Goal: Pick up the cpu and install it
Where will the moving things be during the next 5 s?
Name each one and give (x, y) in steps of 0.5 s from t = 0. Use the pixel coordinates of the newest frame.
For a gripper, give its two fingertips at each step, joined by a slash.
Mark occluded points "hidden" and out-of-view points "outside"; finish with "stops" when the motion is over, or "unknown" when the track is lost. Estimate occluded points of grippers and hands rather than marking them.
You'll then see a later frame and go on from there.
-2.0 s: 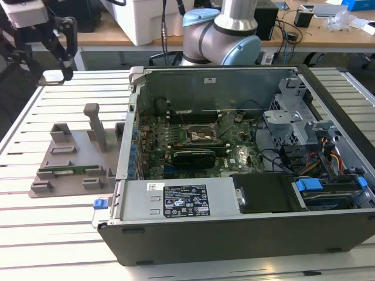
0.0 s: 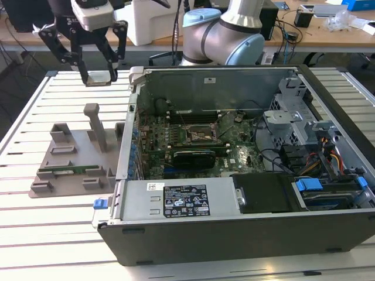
square silver CPU: (98, 78) (110, 79) (120, 80) (131, 81) (140, 82) (150, 83) (157, 84) (163, 84) (169, 85) (173, 86) (176, 88)
gripper: (115, 81)/(91, 82) (125, 82)/(102, 83) (134, 83)/(111, 84) (144, 84)/(122, 85) (155, 85)/(133, 87) (164, 86)/(142, 87) (173, 86)/(151, 87) (178, 87)/(156, 88) (180, 87)/(159, 88) (184, 89)/(163, 90) (188, 91)/(167, 92)

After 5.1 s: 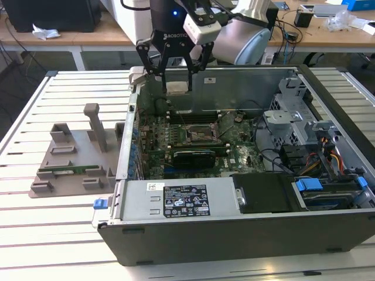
square silver CPU: (177, 88) (181, 92) (186, 96) (190, 98) (195, 99) (199, 101) (202, 103) (203, 104) stops
gripper: (189, 91)/(167, 93) (192, 96)/(171, 97) (196, 98)/(176, 99) (201, 99)/(181, 101) (205, 101)/(185, 102) (210, 103)/(190, 104) (212, 105)/(192, 106) (212, 107)/(193, 109) stops

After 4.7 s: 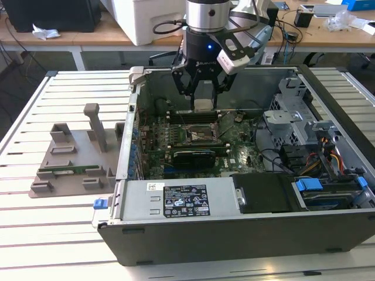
square silver CPU: (203, 105) (203, 107) (203, 108) (203, 109) (204, 110) (204, 112) stops
gripper: (212, 107)/(193, 108) (212, 109)/(193, 110) (212, 110)/(193, 111) (212, 111)/(193, 112) (212, 112)/(194, 113) (213, 113)/(195, 115) stops

